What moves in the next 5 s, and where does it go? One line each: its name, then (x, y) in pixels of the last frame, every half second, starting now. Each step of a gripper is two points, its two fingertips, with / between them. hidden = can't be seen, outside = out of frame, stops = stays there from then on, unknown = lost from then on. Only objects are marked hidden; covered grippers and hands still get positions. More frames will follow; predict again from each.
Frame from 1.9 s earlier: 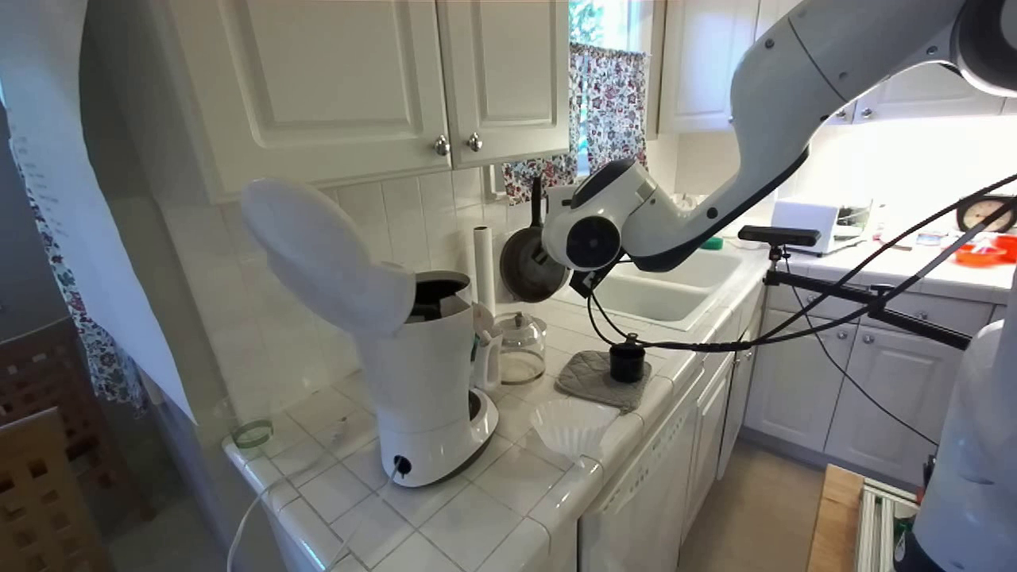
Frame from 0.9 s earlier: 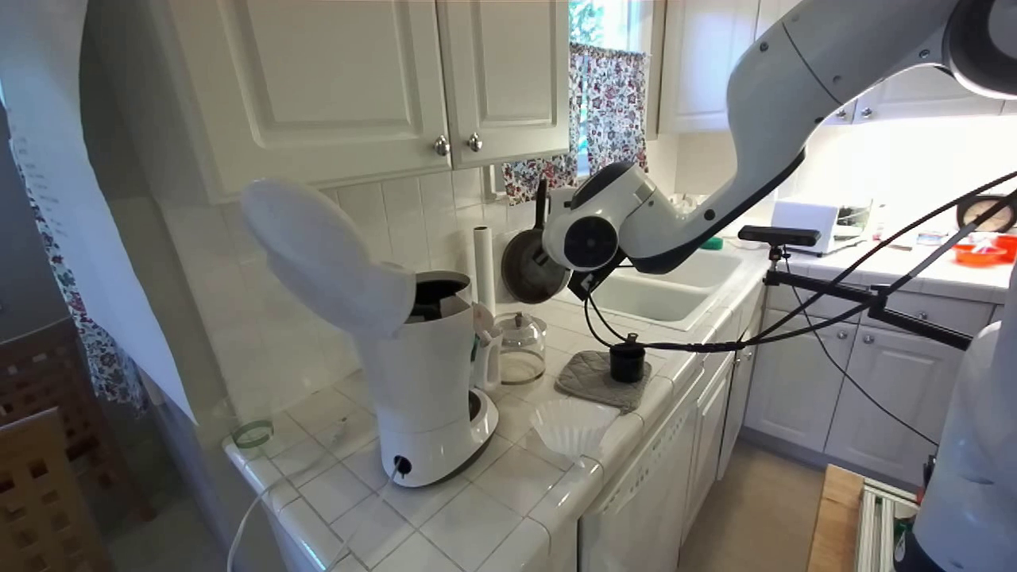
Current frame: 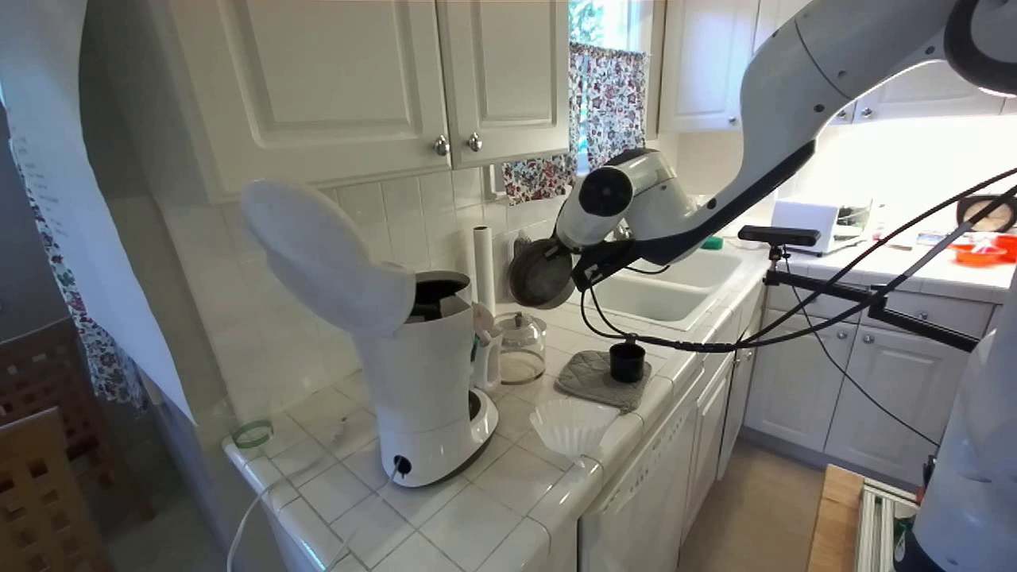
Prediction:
small dark saucepan: (542, 272) (554, 275) (572, 277) (590, 276) (604, 274) (604, 277) (603, 288) (602, 299) (601, 311) (599, 317) (598, 323)
gripper: (564, 249)/(561, 251) (577, 254)/(574, 255) (599, 261)/(595, 262) (616, 259)/(613, 260) (633, 259)/(630, 259) (631, 266)/(629, 266) (631, 270)/(628, 270) (633, 286)/(631, 286) (625, 299)/(623, 299) (623, 309)/(621, 309) (624, 312)/(621, 312)

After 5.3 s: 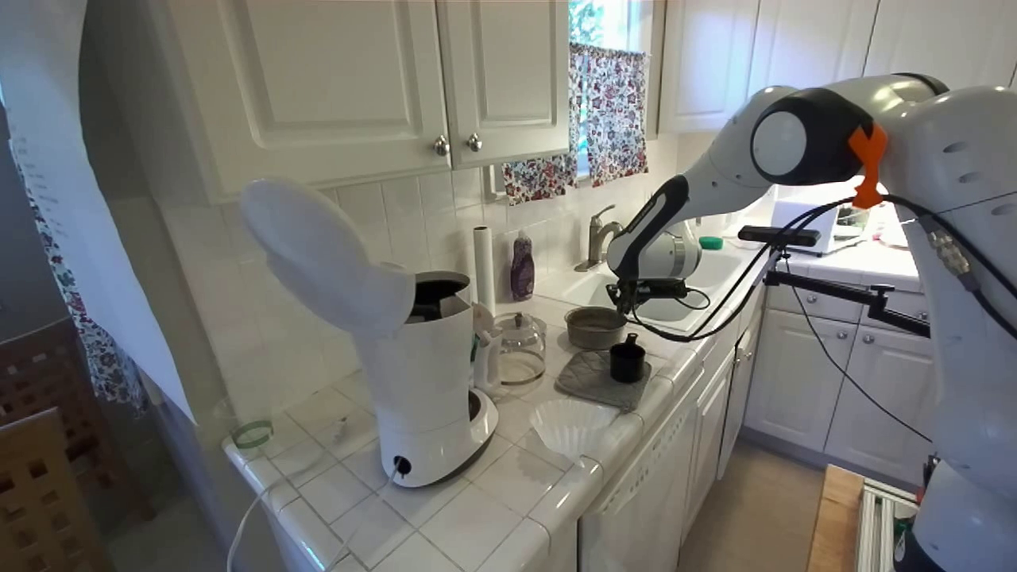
gripper: (625, 312)/(619, 312) (630, 312)/(616, 312) (633, 297)/(603, 298) (625, 290)/(593, 295) (608, 298)/(579, 310) (575, 314)/(552, 333) (540, 320)/(523, 344) (512, 314)/(499, 342) (497, 308)/(483, 337) (496, 286)/(482, 314) (514, 253)/(498, 280)

